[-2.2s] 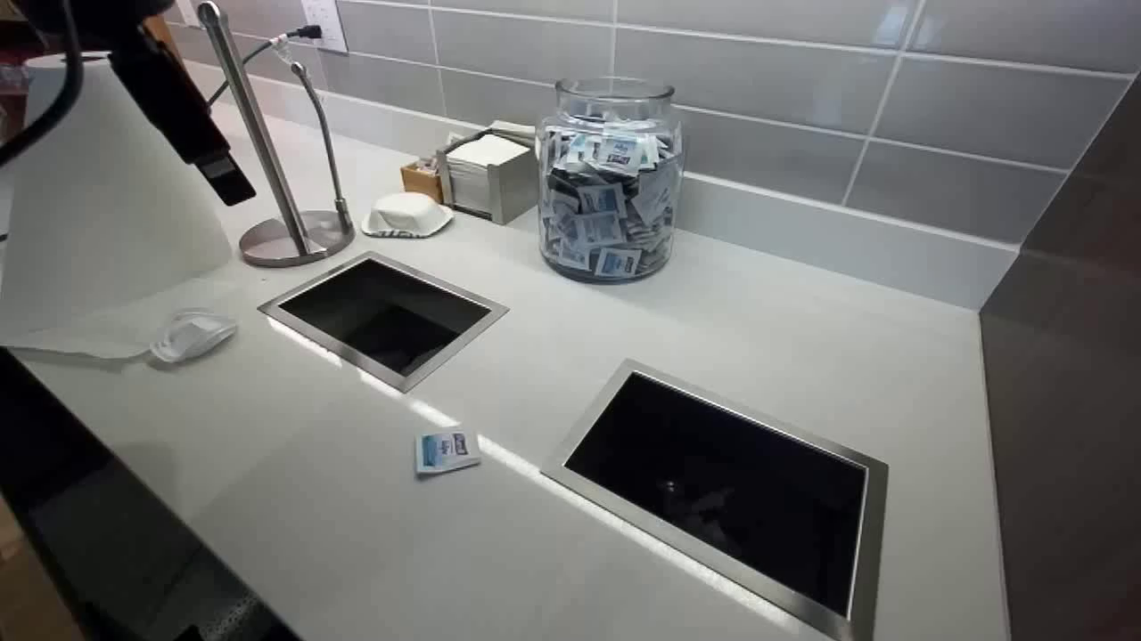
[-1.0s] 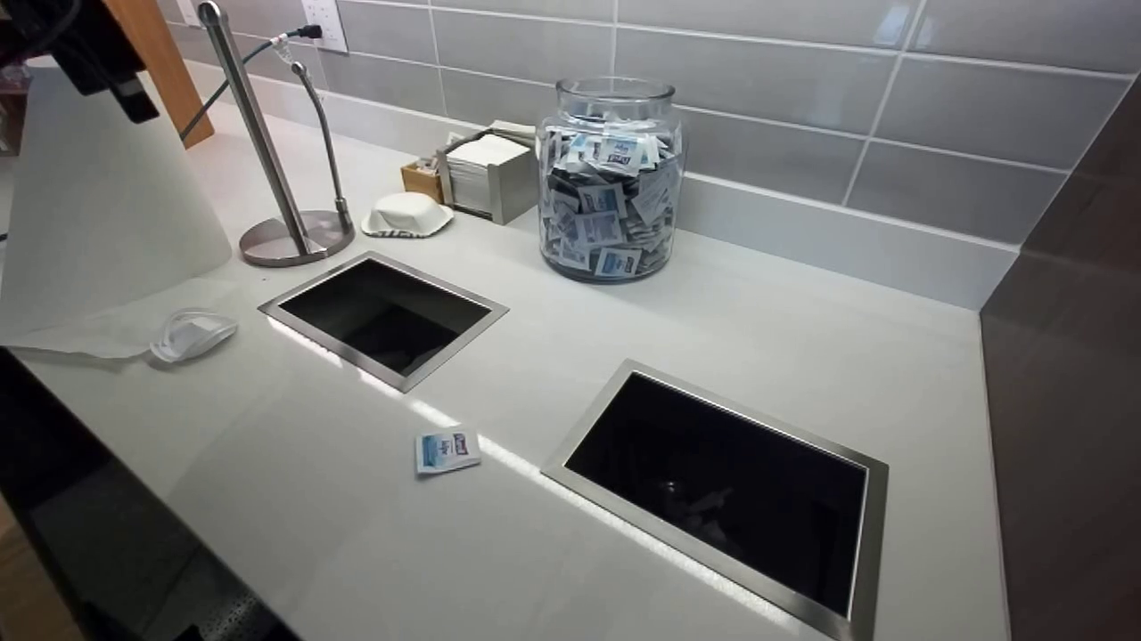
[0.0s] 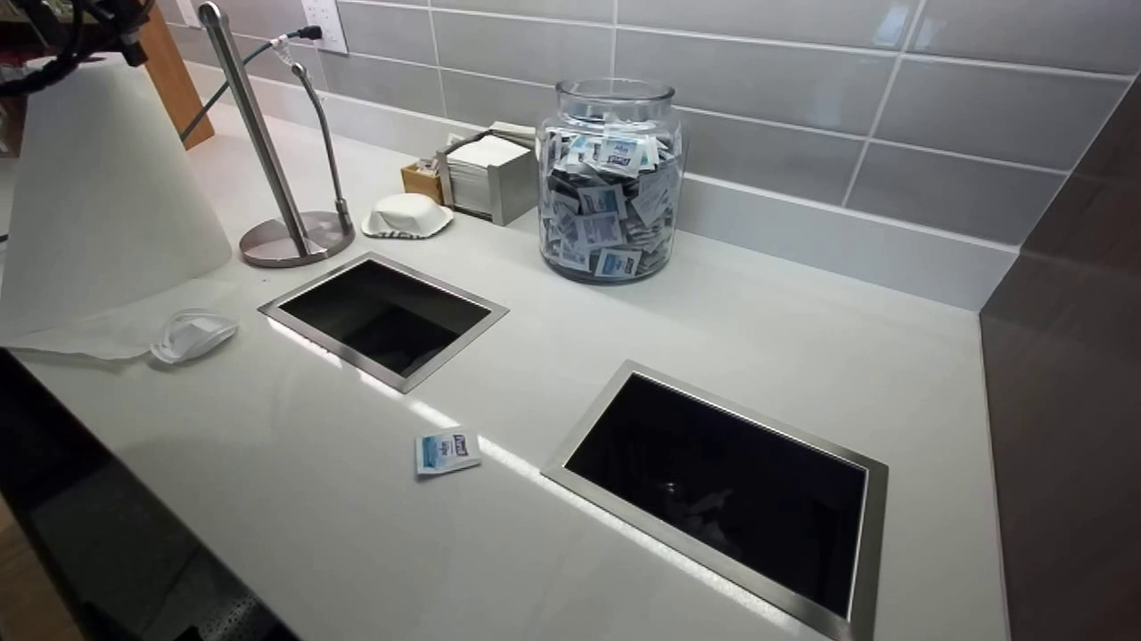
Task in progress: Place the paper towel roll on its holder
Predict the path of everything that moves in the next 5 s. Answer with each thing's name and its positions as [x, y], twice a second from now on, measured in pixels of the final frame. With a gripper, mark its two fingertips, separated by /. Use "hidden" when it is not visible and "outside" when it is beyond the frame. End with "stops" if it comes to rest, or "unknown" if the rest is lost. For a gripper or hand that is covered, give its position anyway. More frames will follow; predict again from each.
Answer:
white paper towel roll: [112, 178] [112, 178] [112, 178] [114, 177] [111, 159] [104, 133] [97, 100] [93, 58] [90, 25] [79, 13] [78, 4]
black robot gripper: [139, 64]/[64, 53] [144, 70]/[65, 55] [152, 79]/[78, 62] [154, 84]/[94, 67] [138, 64]/[90, 49] [119, 28]/[75, 18] [107, 7]/[66, 0] outside outside outside outside

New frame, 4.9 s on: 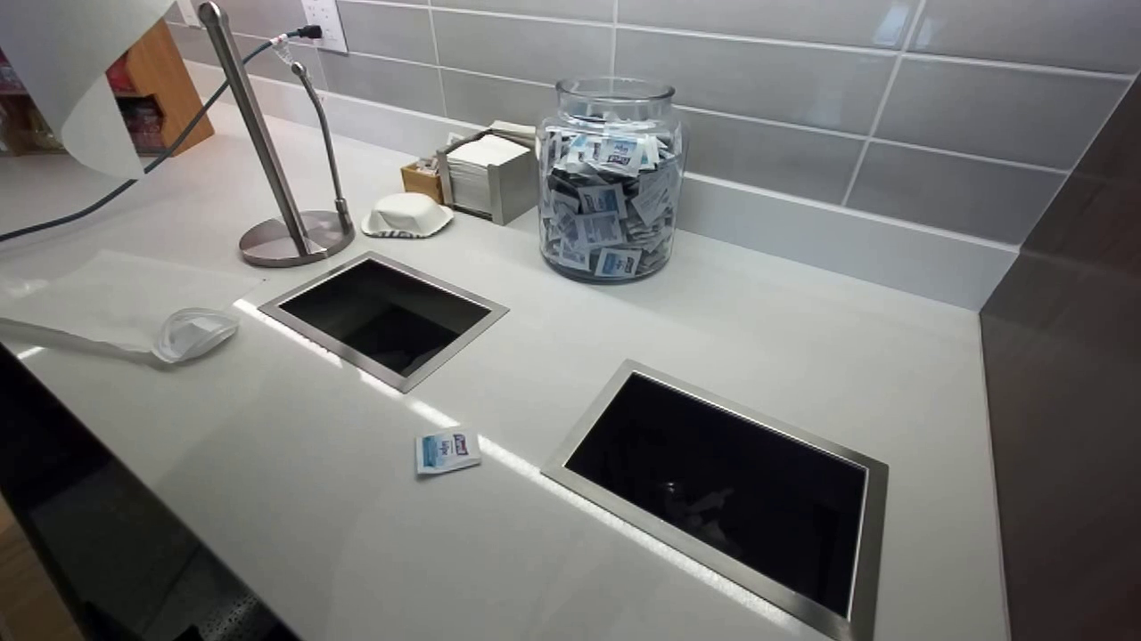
white paper towel roll: [71, 4] [99, 5] [128, 10] [141, 18] [152, 26] [159, 31] [170, 37] [204, 53] [239, 66] [237, 72] [235, 84]

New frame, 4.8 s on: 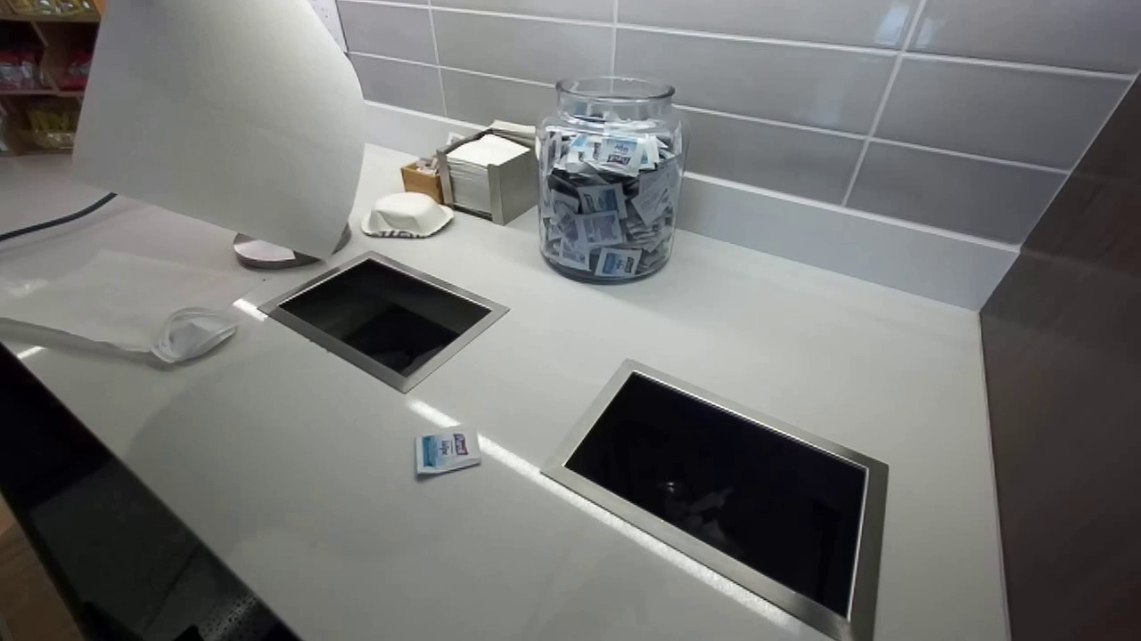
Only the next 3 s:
white paper towel roll: [228, 77] [245, 95] [251, 118] [241, 143] [243, 152] stops

